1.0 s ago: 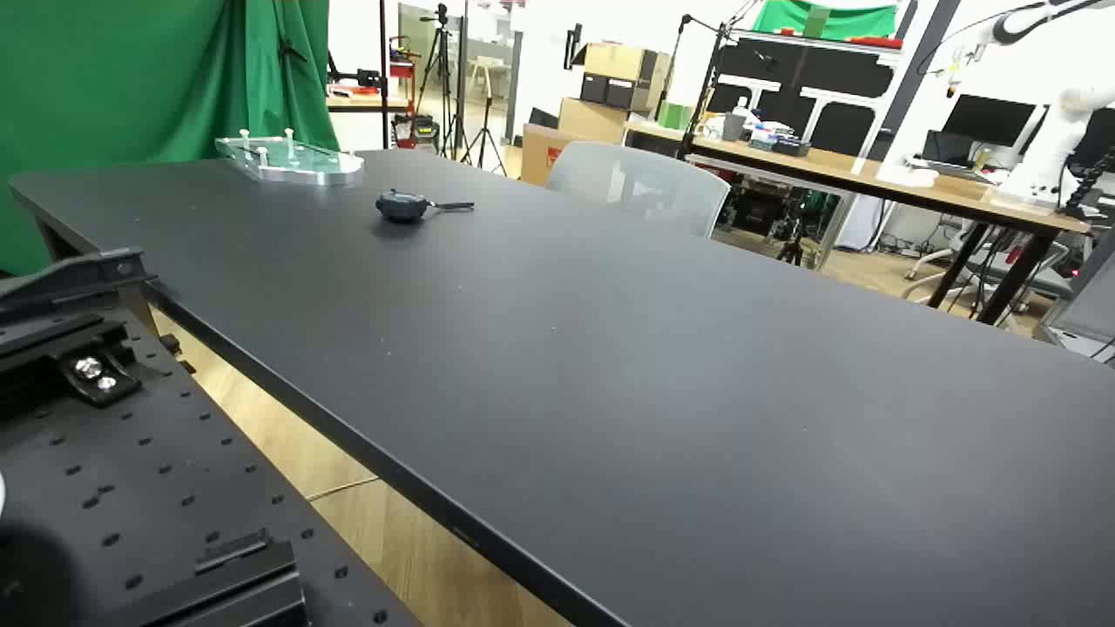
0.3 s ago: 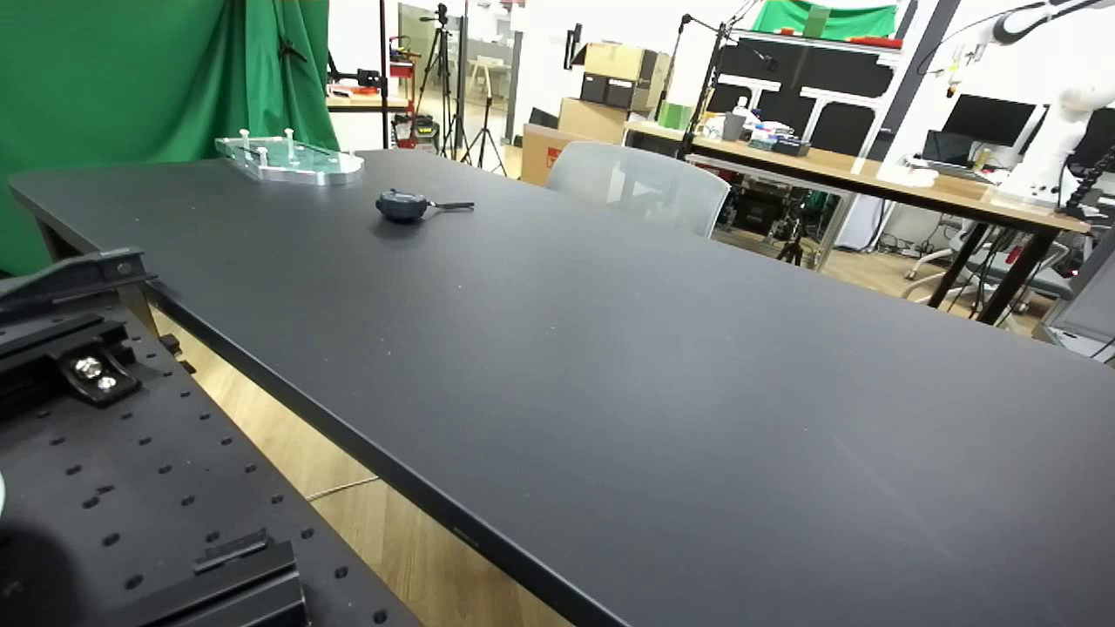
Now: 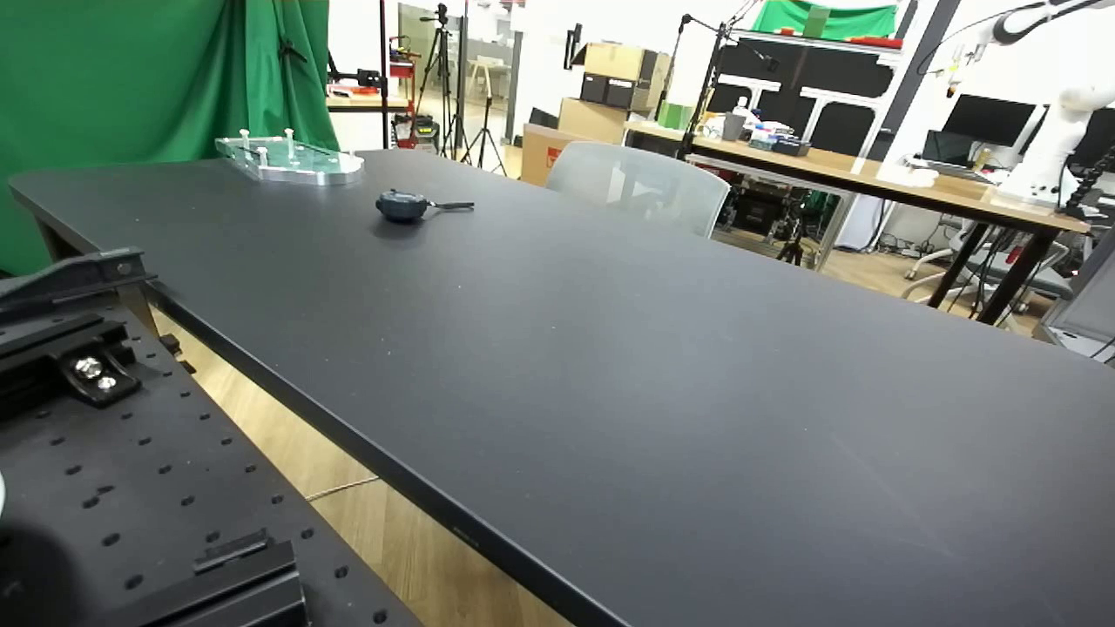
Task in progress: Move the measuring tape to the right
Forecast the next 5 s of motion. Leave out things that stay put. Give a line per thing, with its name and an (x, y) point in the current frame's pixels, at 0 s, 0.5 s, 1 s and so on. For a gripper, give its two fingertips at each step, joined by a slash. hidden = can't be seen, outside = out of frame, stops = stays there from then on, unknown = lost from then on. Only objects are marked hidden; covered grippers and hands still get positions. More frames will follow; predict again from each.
black two-finger gripper: outside outside outside (303, 33)/(394, 45) (316, 72)/(396, 87) (338, 112)/(407, 126) (362, 140)/(422, 150) (386, 167)/(437, 175) (384, 180)/(434, 189) (376, 185)/(429, 198) (375, 196)/(422, 209)

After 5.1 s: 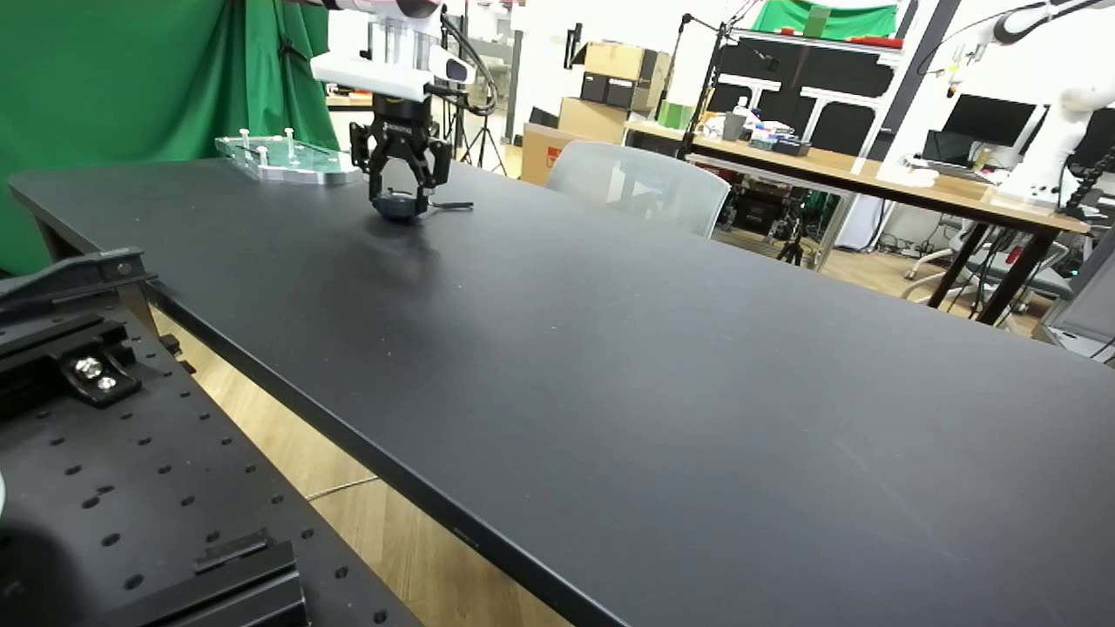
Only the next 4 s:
dark measuring tape with strap: (404, 206) (407, 201) (453, 180) (489, 205) (512, 232) (503, 245) (498, 252) (496, 257) (494, 262)
black two-finger gripper: (375, 199)/(420, 212) (379, 195)/(425, 208) (429, 177)/(469, 187) (464, 201)/(505, 214) (485, 228)/(527, 242) (475, 240)/(517, 255) (462, 221)/(508, 239) (447, 187)/(498, 207) (433, 154)/(489, 176)

